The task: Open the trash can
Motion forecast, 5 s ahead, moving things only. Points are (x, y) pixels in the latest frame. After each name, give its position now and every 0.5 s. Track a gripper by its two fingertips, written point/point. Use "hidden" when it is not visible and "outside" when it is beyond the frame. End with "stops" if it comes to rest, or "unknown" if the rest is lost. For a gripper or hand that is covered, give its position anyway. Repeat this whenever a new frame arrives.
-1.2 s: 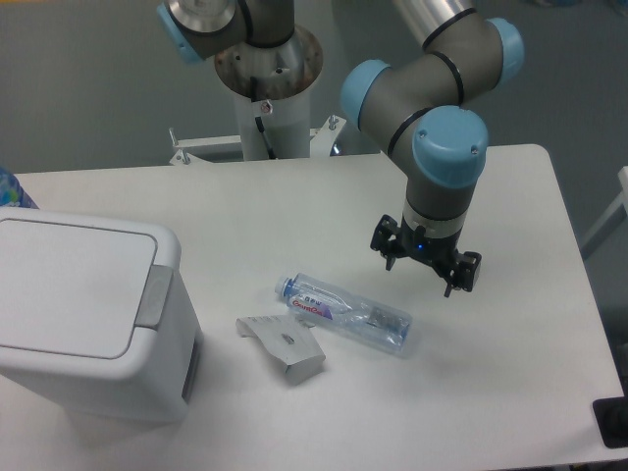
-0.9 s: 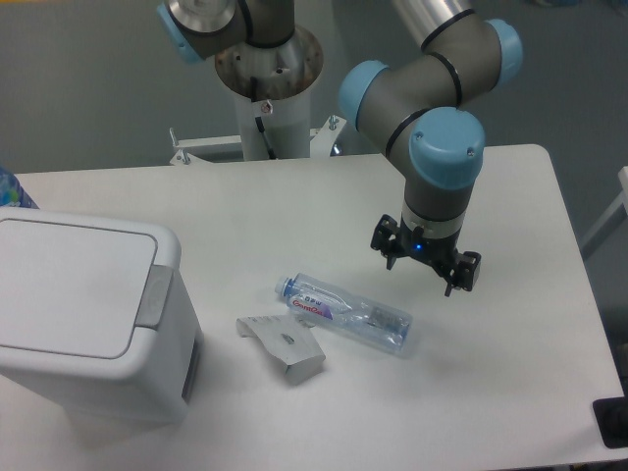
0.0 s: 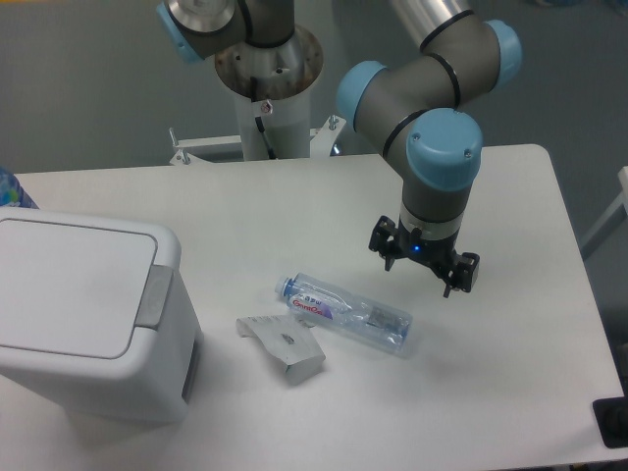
gripper: (445, 289)/(392, 265) (447, 310)/(389, 290) (397, 331)/(333, 319) (333, 324)/(264, 320) (284, 317)/(207, 309) (234, 310)/(157, 297) (233, 312)/(158, 300) (233, 314)/(159, 301) (233, 313)/(158, 300) (274, 310)/(196, 300) (358, 311)/(284, 303)

